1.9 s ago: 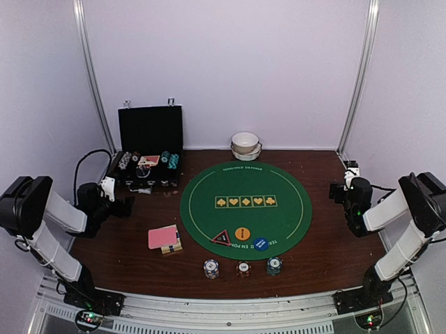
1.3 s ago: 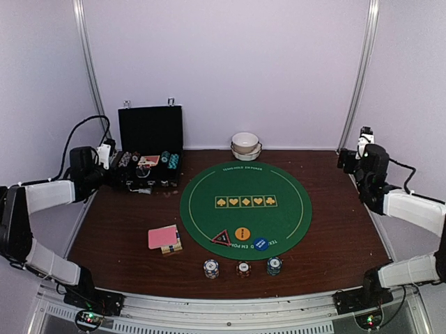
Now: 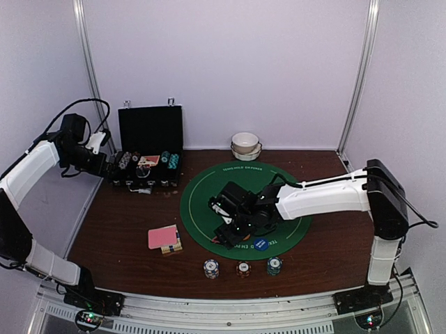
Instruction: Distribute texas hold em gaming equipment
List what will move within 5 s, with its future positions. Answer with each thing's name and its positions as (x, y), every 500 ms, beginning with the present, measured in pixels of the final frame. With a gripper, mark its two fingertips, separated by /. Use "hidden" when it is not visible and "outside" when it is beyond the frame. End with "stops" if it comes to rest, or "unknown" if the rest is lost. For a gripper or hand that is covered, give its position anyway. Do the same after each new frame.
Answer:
black and red triangular all-in marker: (222, 239) (221, 239) (214, 234) (206, 225) (199, 215) (193, 207) stops
robot's right gripper: (220, 240)/(235, 228) (221, 246)/(232, 238) (222, 244)/(227, 240) (213, 230)/(214, 230) (204, 217)/(205, 216) (199, 215)/(212, 207) (228, 224)/(248, 214) (235, 242)/(255, 234) (236, 239)/(248, 234) (239, 216)/(248, 214) (242, 190)/(250, 190)

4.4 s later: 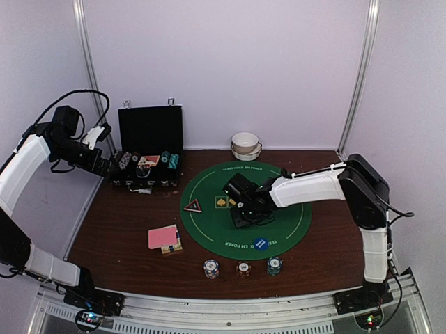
blue small blind button: (261, 244) (261, 244) (261, 244) (261, 244) (261, 244) (261, 244) (262, 245) (263, 245) (275, 246) (279, 246) (279, 246)
robot's left gripper: (100, 164)/(119, 170) (100, 163)/(118, 169) (100, 163)/(118, 169) (99, 163)/(118, 170) (98, 165)/(117, 173) (97, 166)/(116, 175) (98, 166)/(116, 174) (98, 165)/(116, 173) (98, 164)/(116, 173) (104, 173)/(119, 183) (132, 208)/(139, 226)
robot's right gripper: (238, 220)/(248, 218) (242, 192)/(250, 192) (238, 179)/(245, 179) (236, 184)/(251, 182) (234, 229)/(252, 219) (246, 243)/(262, 233) (248, 245)/(262, 235) (253, 244)/(264, 238) (269, 240)/(281, 235) (269, 234)/(286, 225) (246, 226)/(270, 216)

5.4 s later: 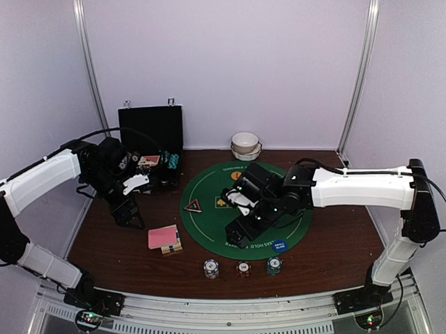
blue and white poker chips: (211, 266) hidden hidden hidden hidden hidden hidden hidden hidden hidden (254, 178)
robot's left gripper: (137, 209)/(144, 228) (132, 204)/(141, 222) (125, 194)/(136, 211) (123, 192)/(134, 209) (121, 191)/(133, 209) (120, 189)/(132, 207) (111, 181)/(125, 196) stops
robot's right gripper: (228, 242)/(250, 225) (210, 270)/(227, 246) (207, 277)/(221, 255) (207, 275)/(217, 258) (209, 272)/(215, 261) (209, 271)/(215, 261) (212, 223)/(220, 215) (244, 173)/(253, 170) (252, 180)/(261, 177) (249, 180)/(261, 177) (244, 170)/(260, 166)

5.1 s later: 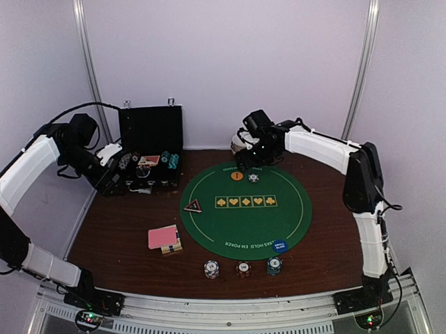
robot's left gripper: (110, 179)/(124, 193) (105, 177)/(121, 192) (106, 177)/(120, 193) (106, 177)/(120, 193) (106, 177)/(120, 193) (106, 177)/(120, 193) (105, 177)/(120, 193) (104, 177)/(119, 193) stops
robot's right gripper: (238, 168)/(255, 163) (199, 253)/(215, 234) (201, 272)/(215, 253) (202, 276)/(213, 260) (204, 274)/(212, 262) (205, 273)/(212, 262) (207, 270)/(213, 261) (202, 227)/(210, 220) (201, 220)/(209, 214) (199, 222)/(208, 215) (197, 219)/(211, 209)

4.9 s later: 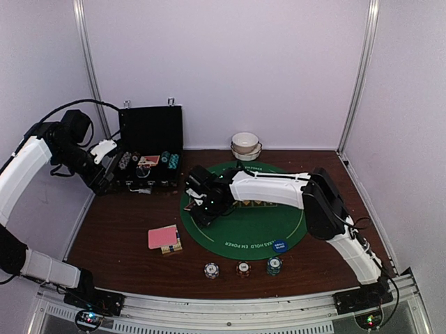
blue and white poker chips: (212, 270) (212, 270) hidden hidden hidden hidden hidden hidden hidden hidden (287, 228)
robot's right gripper: (198, 223)/(211, 213) (197, 235)/(214, 217) (199, 273)/(213, 252) (203, 276)/(215, 257) (206, 274)/(214, 262) (207, 272)/(213, 263) (210, 254)/(218, 245) (262, 233)/(271, 228) (279, 225)/(288, 221) (281, 228)/(291, 224) (275, 218)/(293, 211)

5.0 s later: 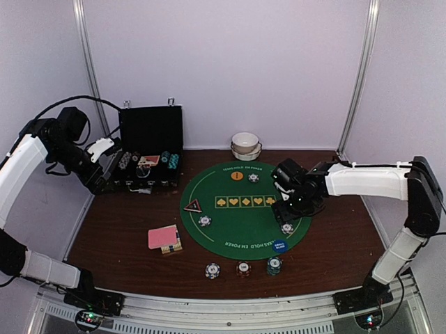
teal poker chips: (275, 264) (275, 264) (275, 264) (275, 264) (275, 264) hidden hidden (269, 246) (256, 208) (240, 186) (242, 186)
robot's right gripper: (277, 220)/(294, 213) (259, 239)/(279, 225) (261, 255)/(280, 242) (260, 264)/(277, 252) (263, 267)/(278, 256) (265, 266)/(278, 257) (266, 265)/(276, 258) (263, 259)/(272, 252) (249, 204)/(260, 200) (232, 186)/(242, 184) (238, 185)/(247, 183)

